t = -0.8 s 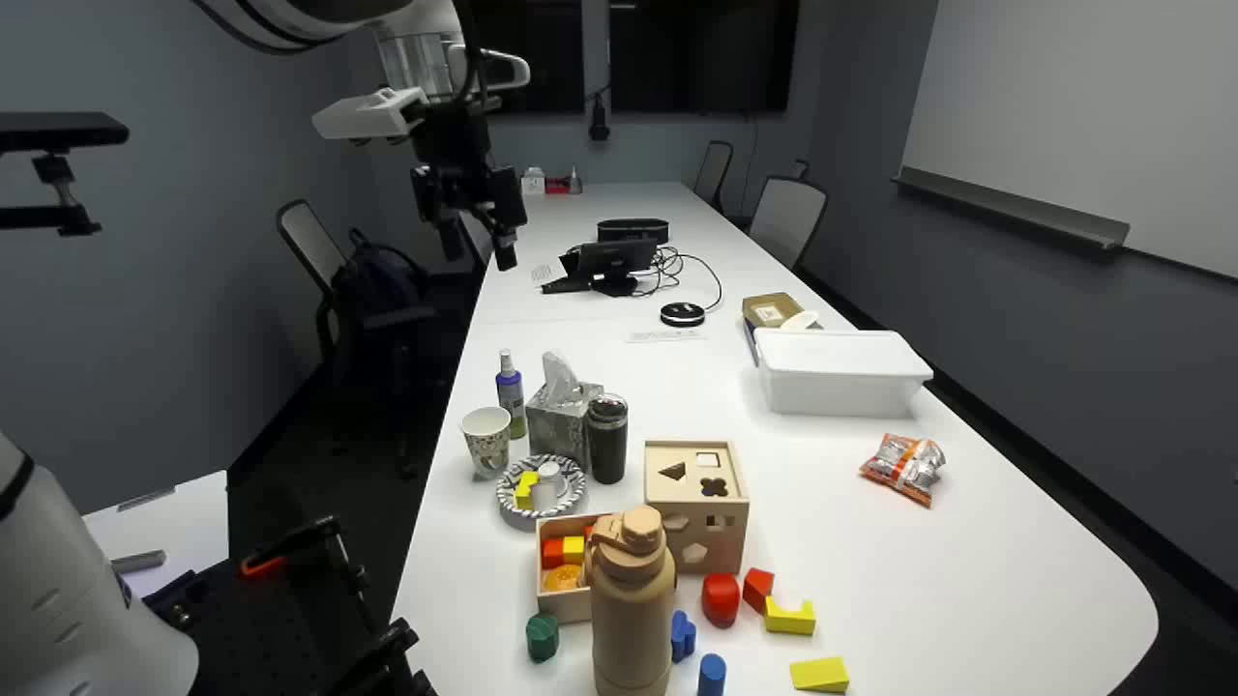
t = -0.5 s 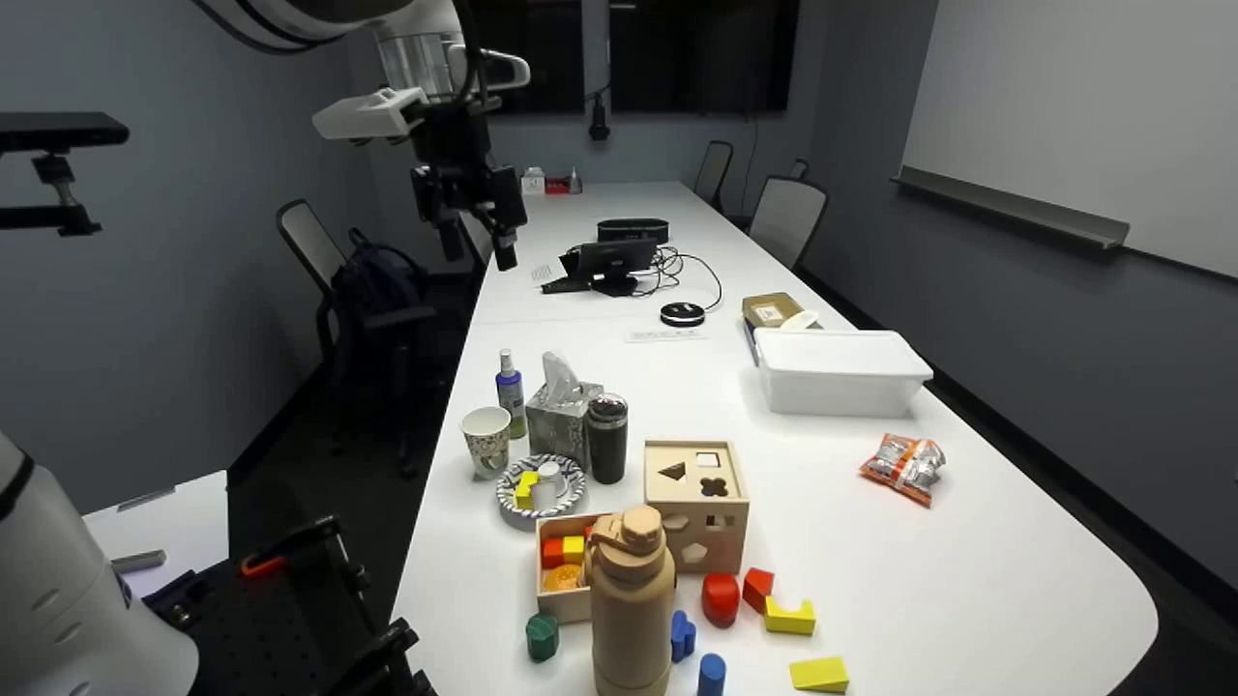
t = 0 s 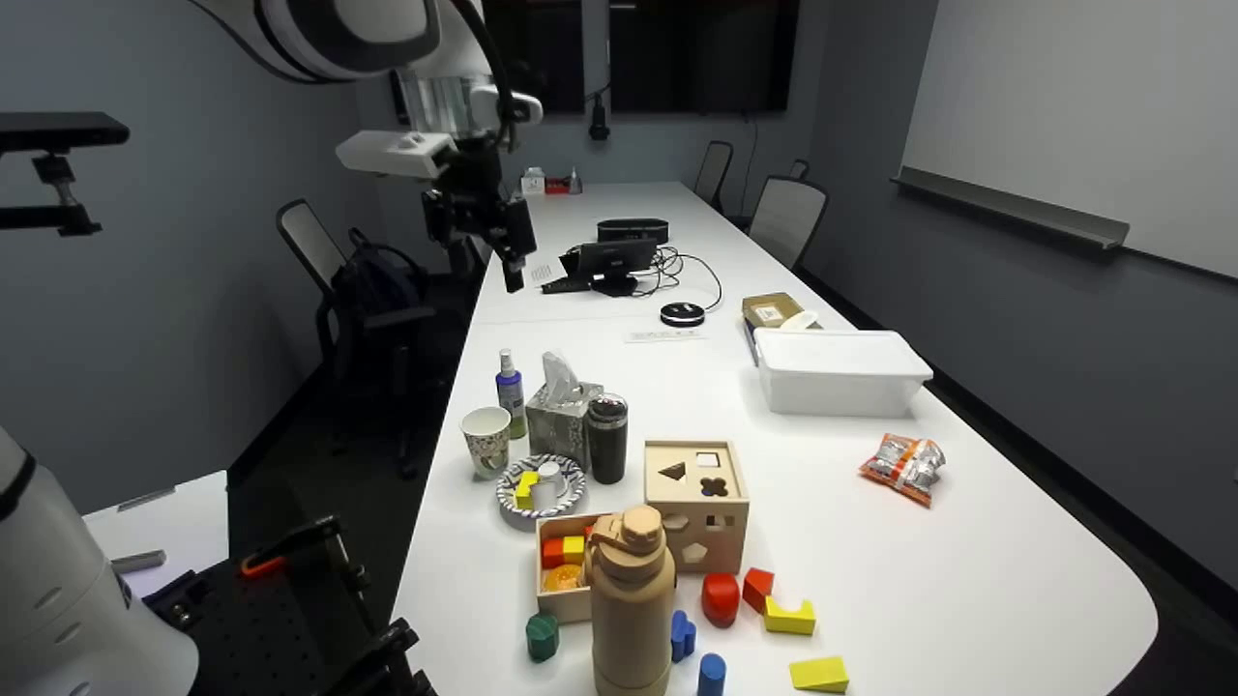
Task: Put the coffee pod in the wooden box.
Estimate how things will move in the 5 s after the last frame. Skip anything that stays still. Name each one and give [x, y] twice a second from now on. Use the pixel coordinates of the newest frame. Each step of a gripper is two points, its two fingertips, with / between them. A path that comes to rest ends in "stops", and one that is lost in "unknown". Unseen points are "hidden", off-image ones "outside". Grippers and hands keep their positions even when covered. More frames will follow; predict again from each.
white coffee pod: [544, 495] [544, 495] [544, 495] [544, 495] [544, 495] [544, 495] [542, 495] [531, 493] [530, 489] [530, 473] [528, 468]
gripper: [516, 287]/[466, 275] [514, 379]/[463, 355] [522, 453]/[470, 427] [561, 474]/[508, 460] [565, 469]/[514, 463] [560, 484]/[508, 480] [554, 493]/[509, 491] [543, 498]/[522, 497] [543, 492]/[527, 491] [552, 455]/[535, 453] [538, 472]/[521, 467]

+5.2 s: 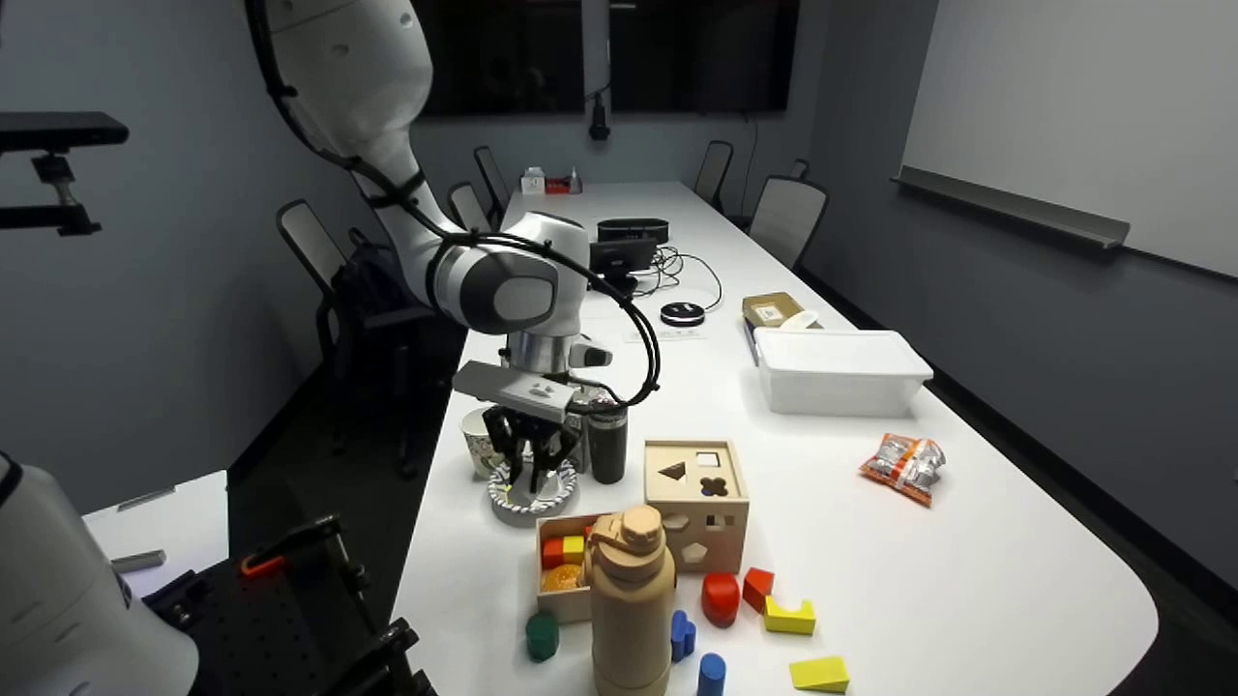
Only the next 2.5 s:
white coffee pod: [526, 478] [541, 515] [563, 532] [575, 540] [577, 552] [578, 555]
gripper: [537, 488]/[519, 482] [555, 517]/[537, 511] [575, 529]/[557, 526] [595, 547]/[577, 544] [598, 547]/[569, 542] [595, 514]/[544, 498]

